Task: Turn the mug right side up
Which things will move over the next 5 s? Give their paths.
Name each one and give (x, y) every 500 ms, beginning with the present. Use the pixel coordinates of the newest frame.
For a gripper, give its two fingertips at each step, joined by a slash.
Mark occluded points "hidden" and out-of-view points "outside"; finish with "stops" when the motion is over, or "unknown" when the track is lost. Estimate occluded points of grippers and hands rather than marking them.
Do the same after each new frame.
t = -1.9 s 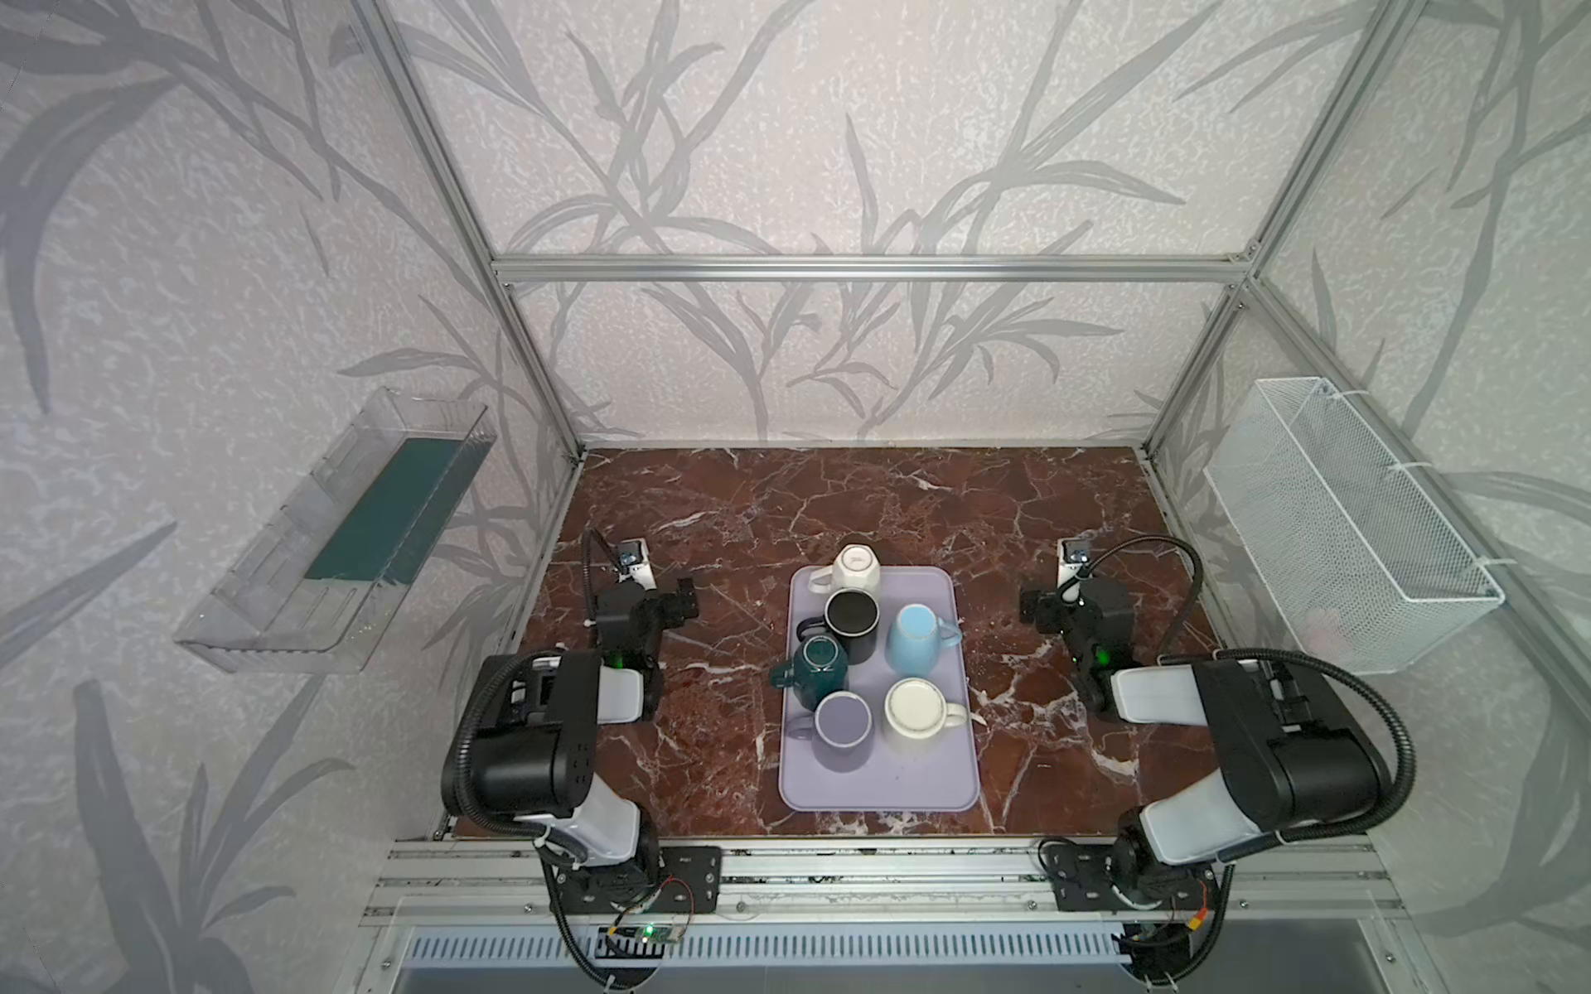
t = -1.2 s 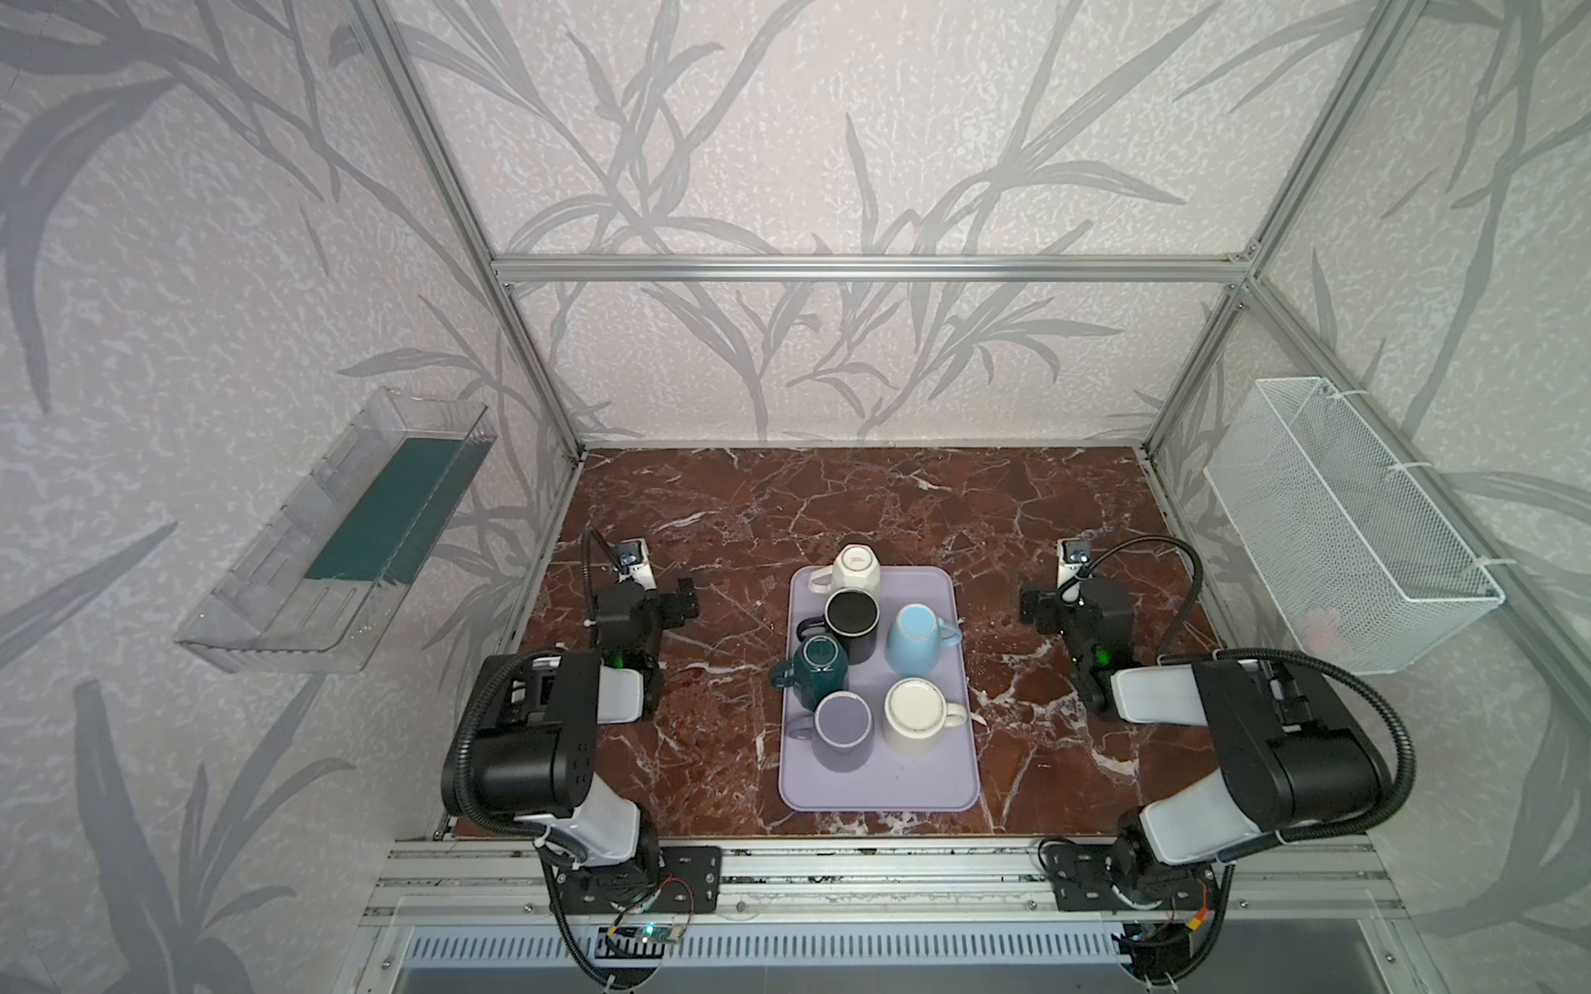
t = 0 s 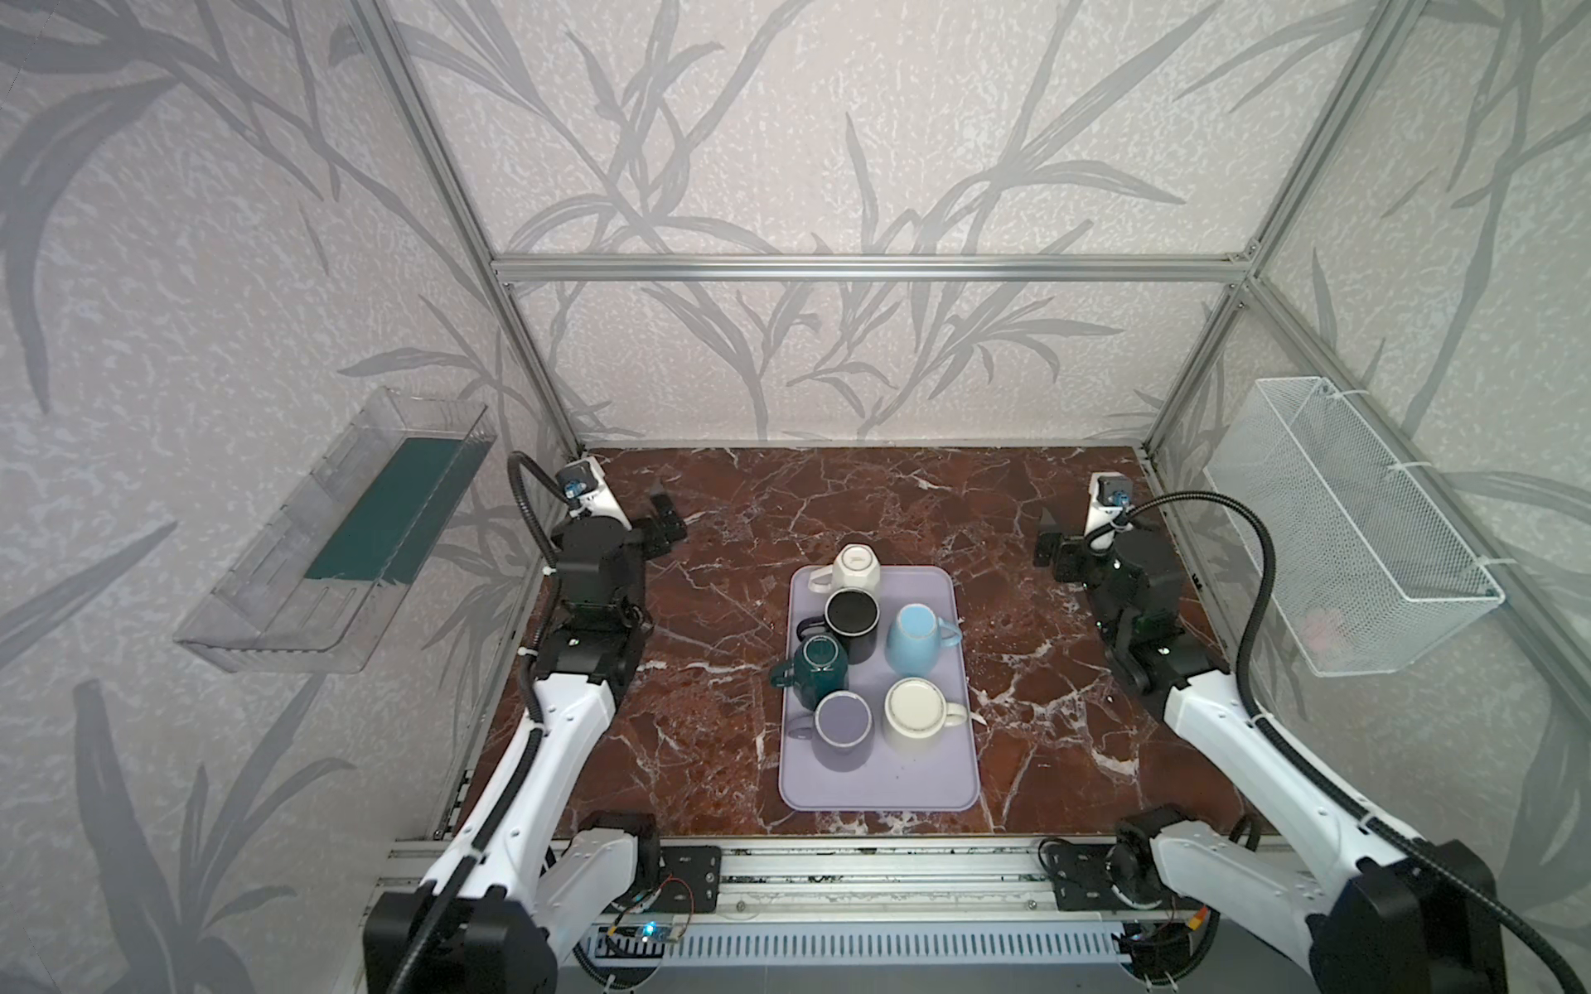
robot's left gripper: (593, 505)/(659, 483) (635, 563)/(699, 543) (638, 601)/(702, 580) (642, 607)/(706, 588) (638, 599)/(704, 581) (634, 594)/(702, 577) (627, 581)/(698, 567) (623, 580)/(695, 567) stops
robot's right gripper: (1045, 513)/(1116, 512) (992, 583)/(1040, 570) (930, 690)/(961, 654) (950, 732)/(973, 681) (972, 731)/(985, 673) (955, 735)/(960, 679) (953, 729)/(957, 679) (948, 733)/(952, 688) (945, 728)/(948, 701) (942, 721)/(943, 710) (944, 712)/(945, 701)

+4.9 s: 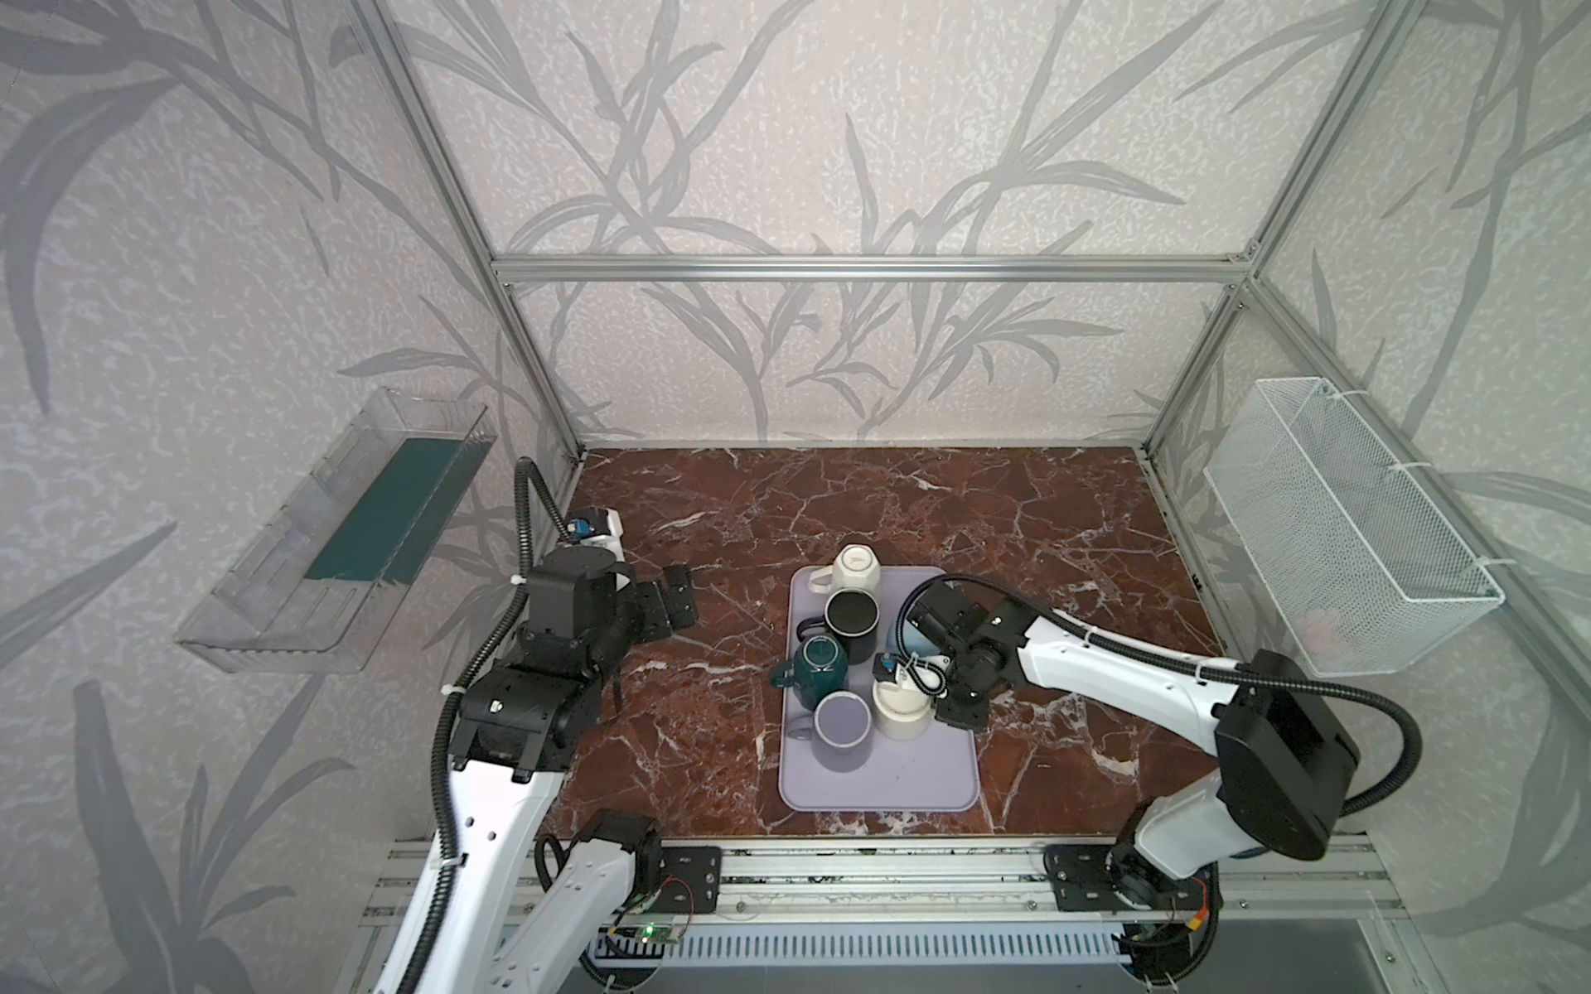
cream mug with red interior: (902, 706) (904, 682) (893, 639) (887, 567) (881, 493) (878, 450) (877, 447) (872, 450) (867, 454) stops
robot's left gripper: (615, 585)/(687, 571) (626, 574)/(695, 559) (642, 569)/(705, 551) (685, 565)/(733, 548) (760, 548)/(781, 530) (810, 536)/(820, 521) (835, 511)/(839, 500) (847, 506)/(851, 497) stops
robot's right gripper: (943, 714)/(944, 704) (949, 692)/(951, 682) (923, 673)/(927, 665) (906, 604)/(911, 600) (885, 533)/(889, 533) (876, 493)/(876, 494) (878, 490)/(877, 492) (872, 495)/(871, 497) (865, 502)/(864, 504) stops

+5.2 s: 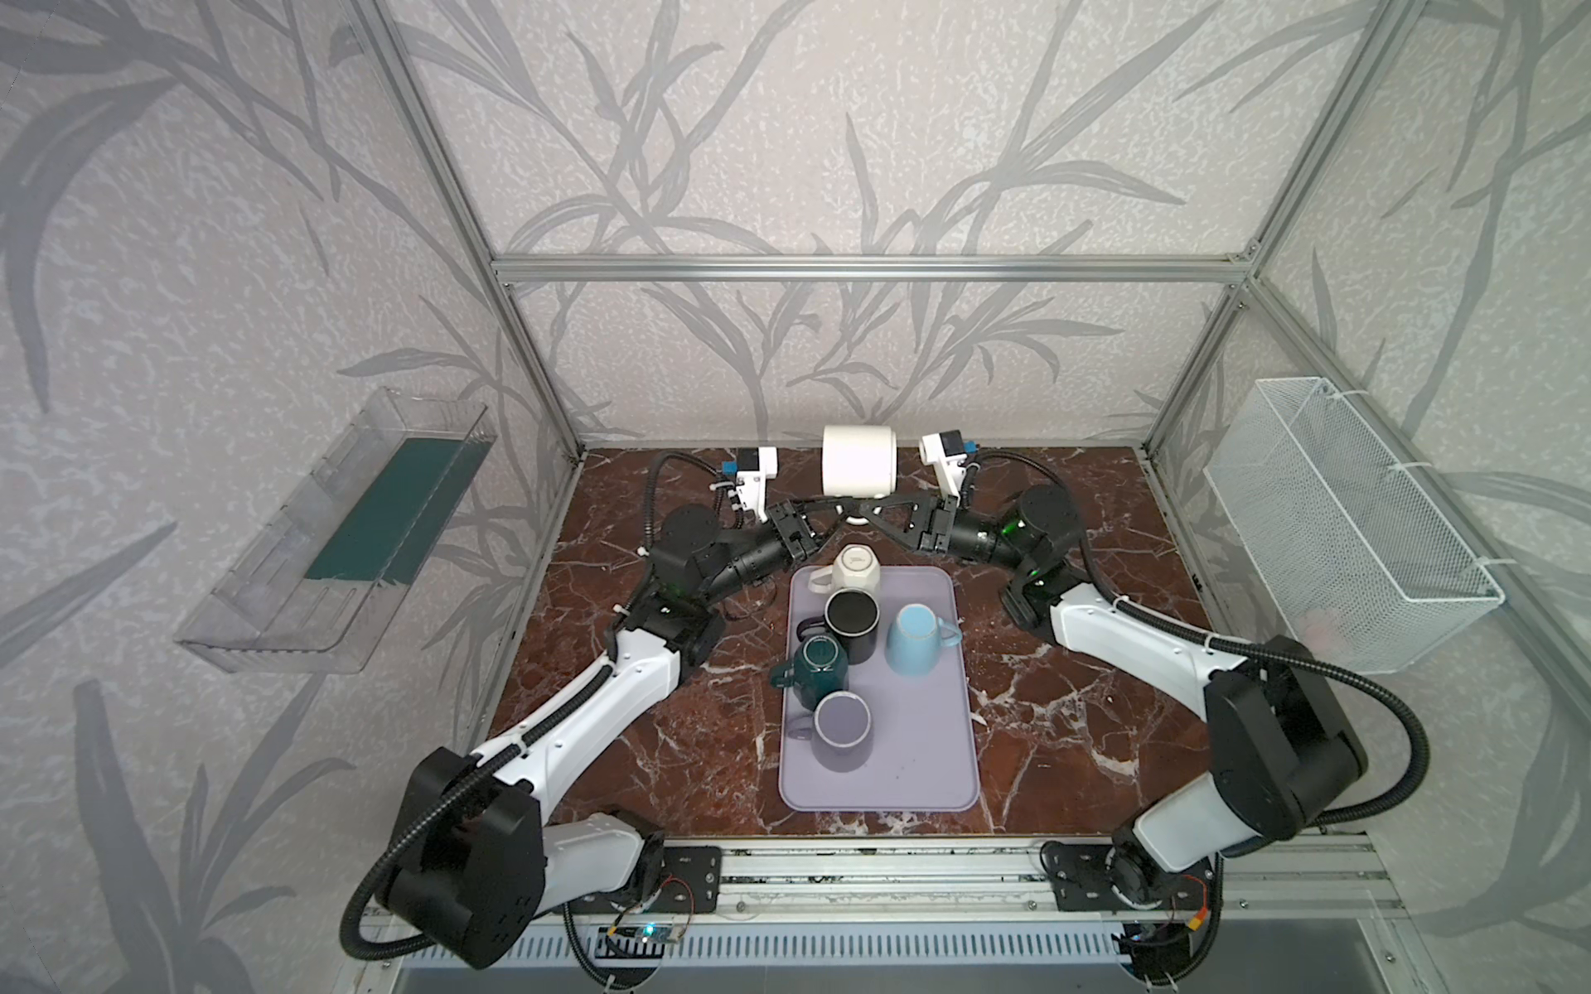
cream mug with red interior: (858, 462) (858, 465) (854, 470) (850, 475) (843, 492) (833, 512) (808, 530) (778, 556) (761, 556) (753, 532) (745, 511)
robot's left gripper: (852, 508)/(855, 504) (852, 508)/(854, 506) (847, 510)/(849, 508) (844, 516)/(846, 514) (838, 527)/(841, 524) (829, 551)/(832, 548) (805, 559)/(809, 556) (773, 583)/(777, 580) (754, 579)/(760, 577) (750, 545)/(757, 544) (742, 534)/(748, 534)
robot's right gripper: (859, 507)/(858, 508) (858, 509)/(857, 510) (857, 510)/(856, 511) (859, 514)/(857, 517) (857, 525)/(856, 528) (857, 547)/(857, 551) (857, 550)/(857, 554) (856, 556)/(857, 560) (866, 558)/(868, 561) (880, 563)/(882, 566) (887, 572)/(890, 574)

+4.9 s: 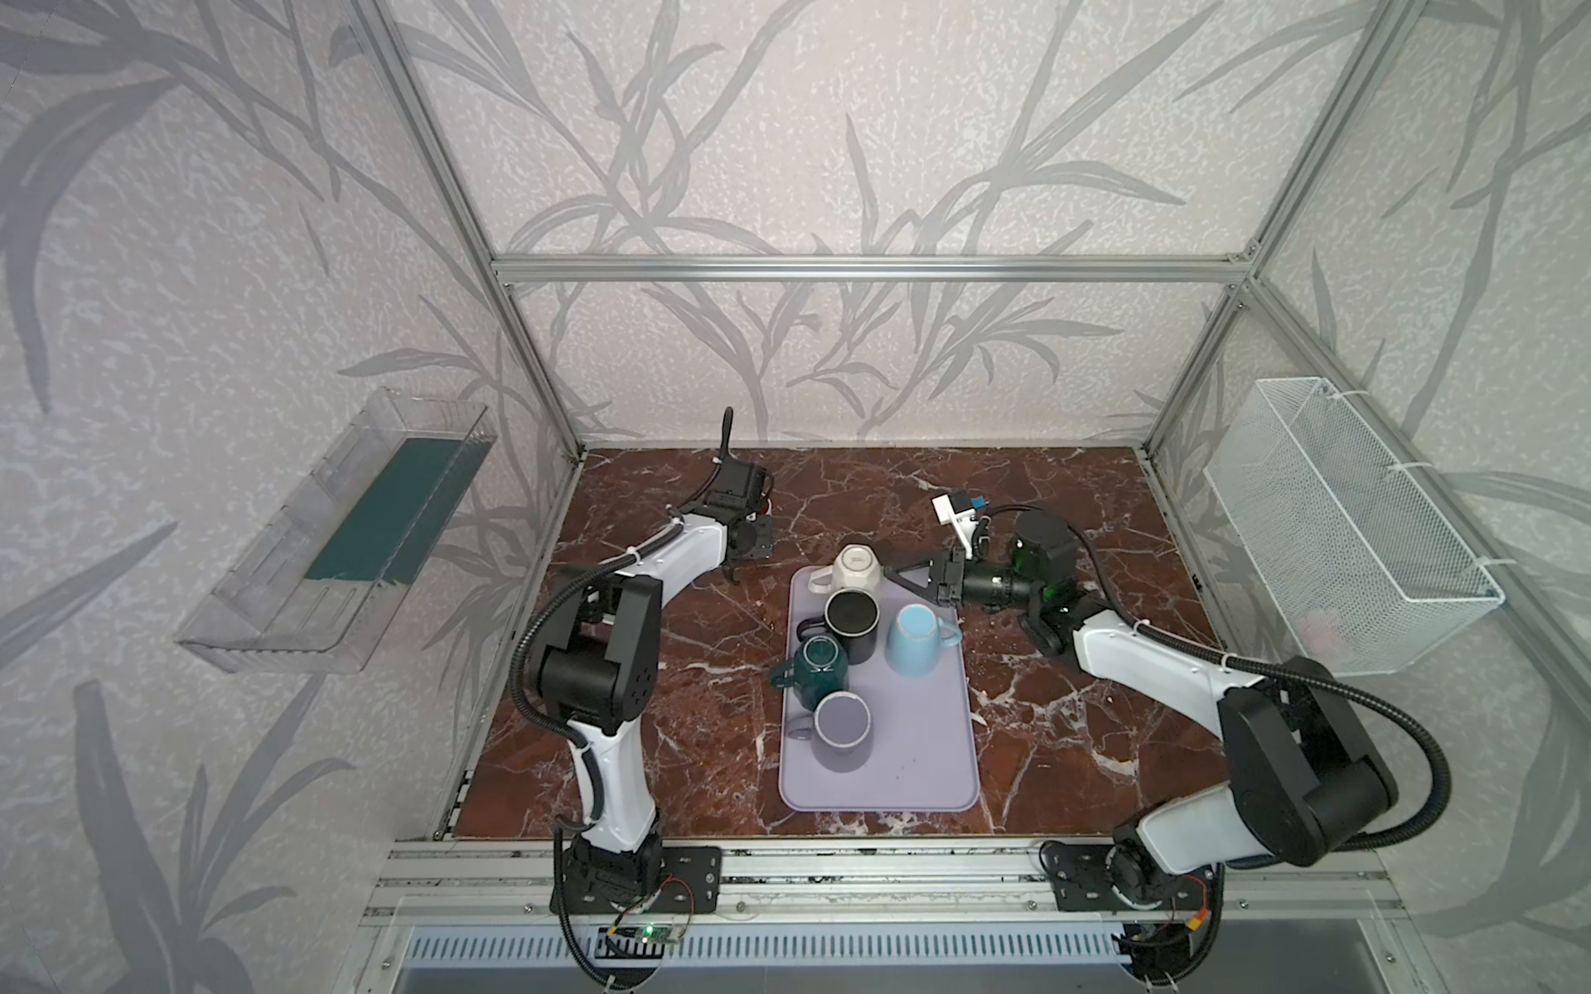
robot's left gripper: (743, 537)/(749, 537) (737, 523)/(743, 523) (734, 521)/(740, 521) (722, 518)/(728, 518) (719, 522)/(731, 522) (710, 507)/(730, 506) (707, 518)/(730, 516) (711, 536)/(734, 532) (713, 542)/(737, 538) stops
robot's right gripper: (886, 570)/(888, 573) (893, 581)/(898, 582) (896, 592)/(902, 593) (897, 596)/(904, 597) (899, 601)/(905, 601) (905, 597)/(915, 596) (936, 610)/(961, 601) (923, 606)/(942, 604) (930, 637)/(946, 637) (929, 660)/(950, 652) (935, 656)/(952, 646)

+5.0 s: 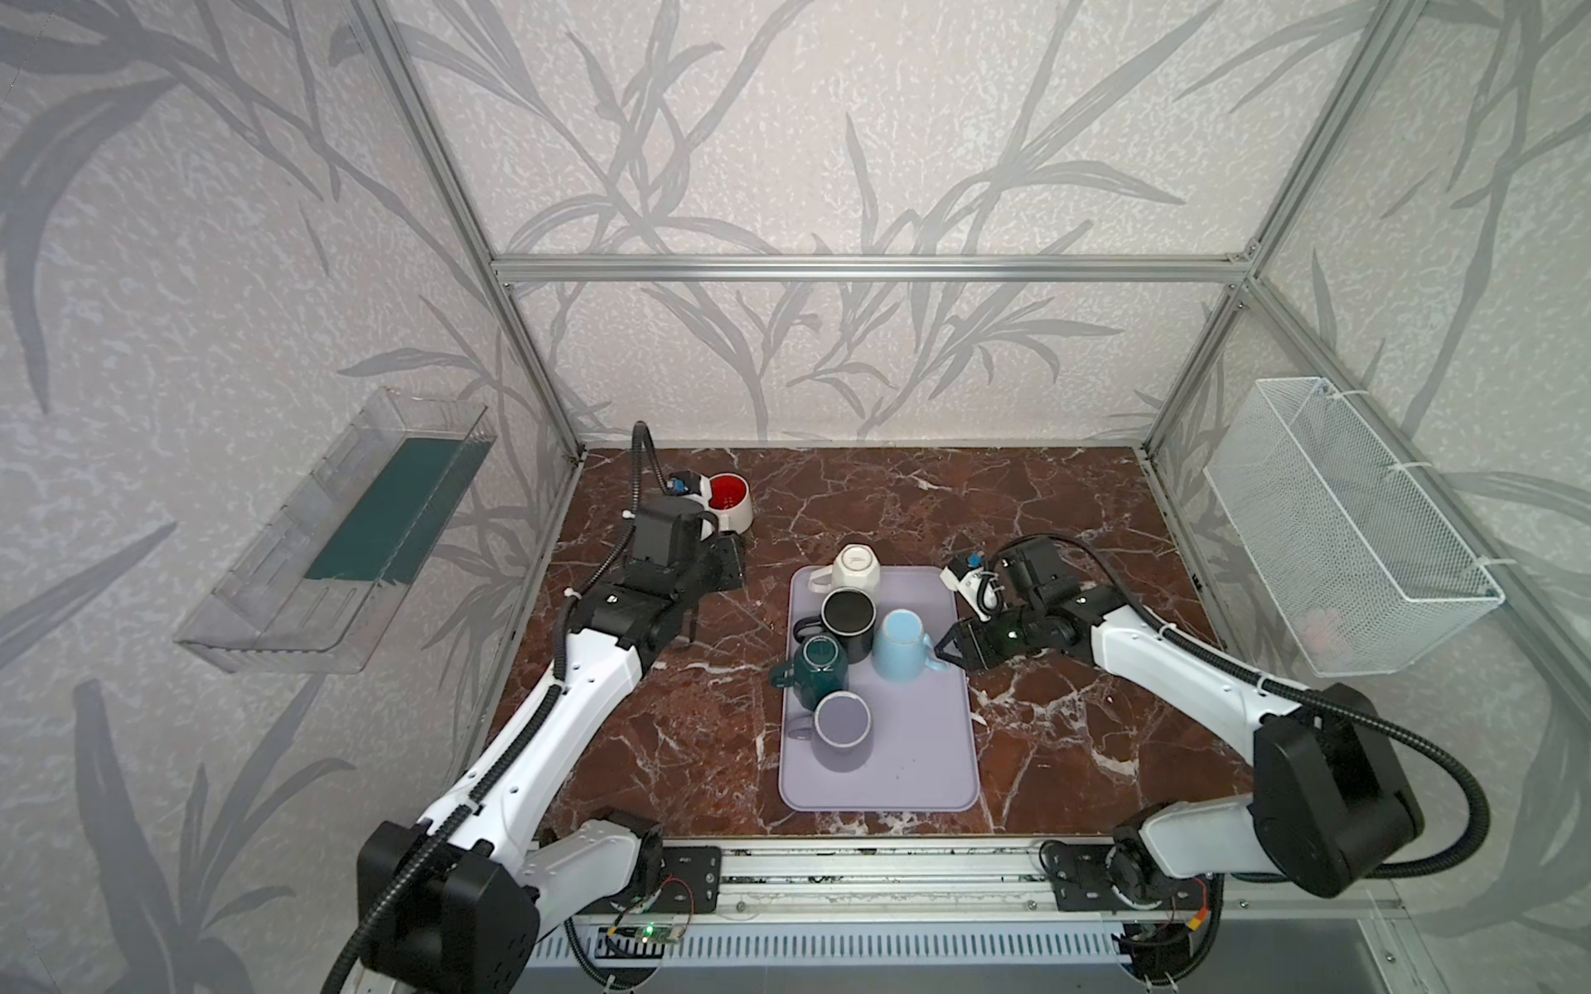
light blue mug: (902, 646) (900, 646) (897, 639) (895, 636) (896, 635) (903, 625) (904, 609) (908, 588) (921, 570) (933, 559) (940, 559)
robot's left gripper: (719, 545)/(743, 541) (720, 545)/(744, 542) (721, 548)/(745, 545) (721, 548)/(745, 546) (721, 549)/(745, 546) (723, 551)/(748, 547) (744, 555)/(768, 552) (790, 571)/(810, 567) (840, 604)/(856, 596) (884, 602)/(893, 589) (894, 597)/(912, 593)
robot's right gripper: (936, 654)/(953, 646) (927, 662)/(945, 648) (926, 665)/(936, 657) (913, 661)/(925, 652) (914, 662)/(923, 655) (917, 659)/(922, 655) (916, 641)/(922, 638) (909, 612)/(915, 610) (906, 590)/(910, 590) (905, 575)/(907, 575) (913, 566)/(915, 567)

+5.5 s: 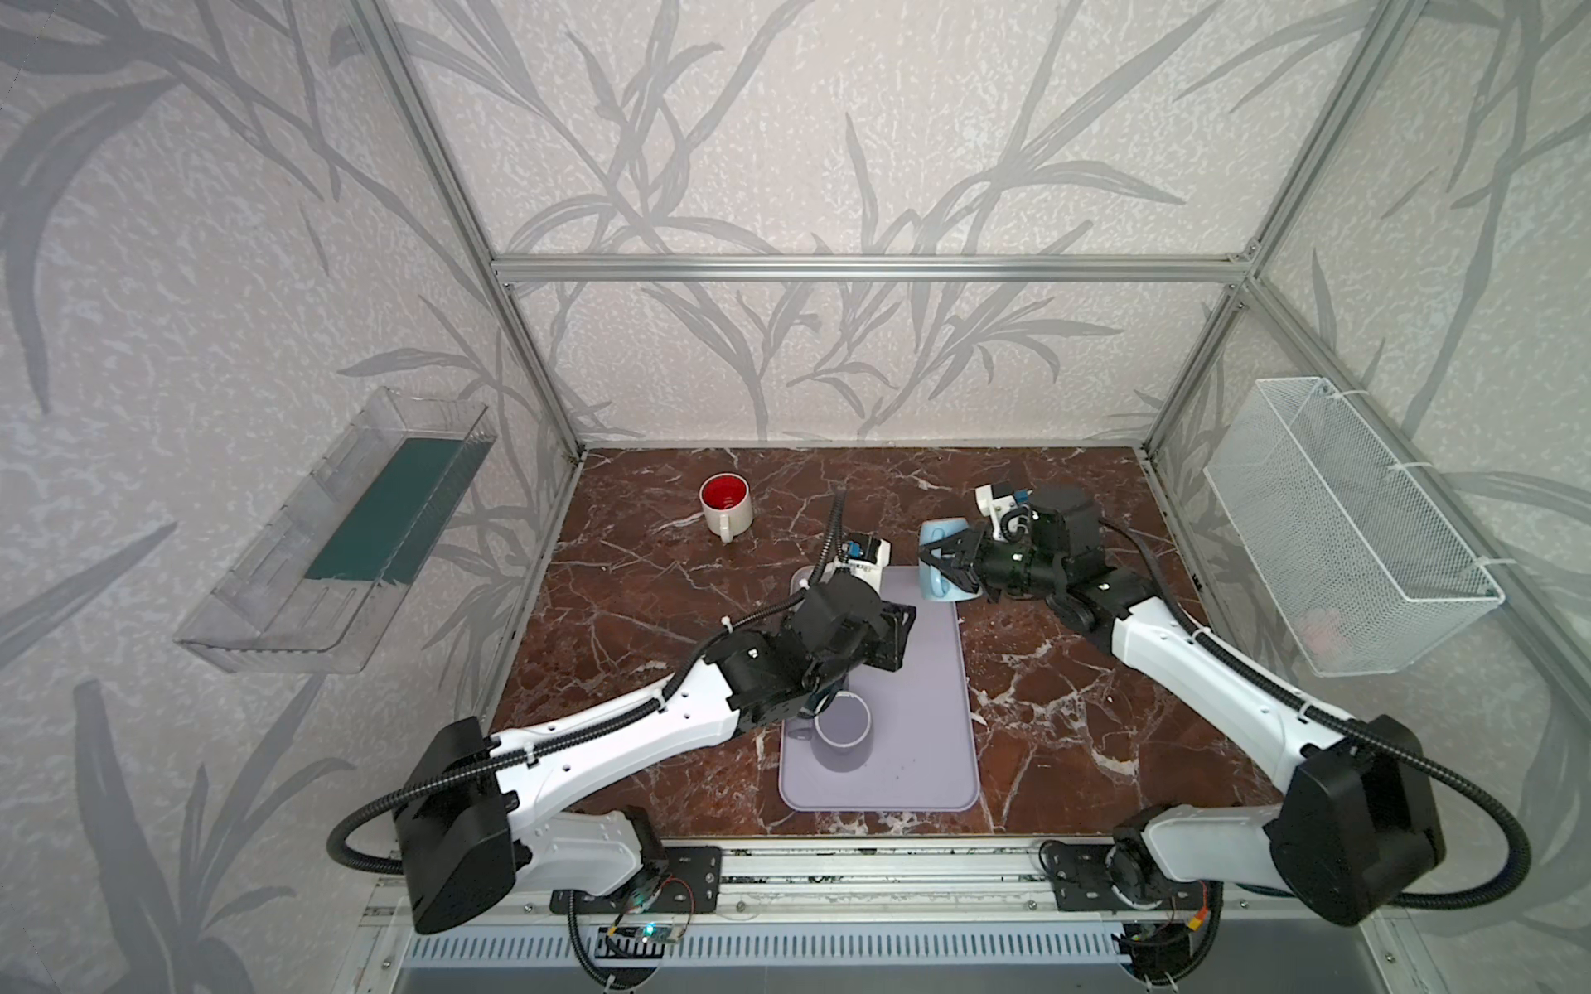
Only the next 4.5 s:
light blue mug: (947, 559) (955, 554) (955, 547) (955, 544) (952, 552) (947, 549) (941, 554) (928, 554) (897, 551) (873, 549)
robot's left gripper: (893, 607)/(914, 612) (910, 587)/(931, 597) (928, 577)/(949, 588) (923, 566)/(945, 576) (927, 565)/(945, 574) (928, 567)/(943, 575) (928, 566)/(935, 569) (915, 565)/(921, 568) (876, 564)/(882, 567) (852, 540)/(858, 541)
robot's right gripper: (920, 550)/(922, 553) (930, 537)/(931, 540) (930, 526)/(930, 529) (931, 523)/(931, 526) (928, 531)/(929, 534) (921, 528)/(921, 532) (917, 533)/(918, 536) (912, 531)/(912, 535) (904, 518)/(906, 531) (915, 516)/(918, 527)

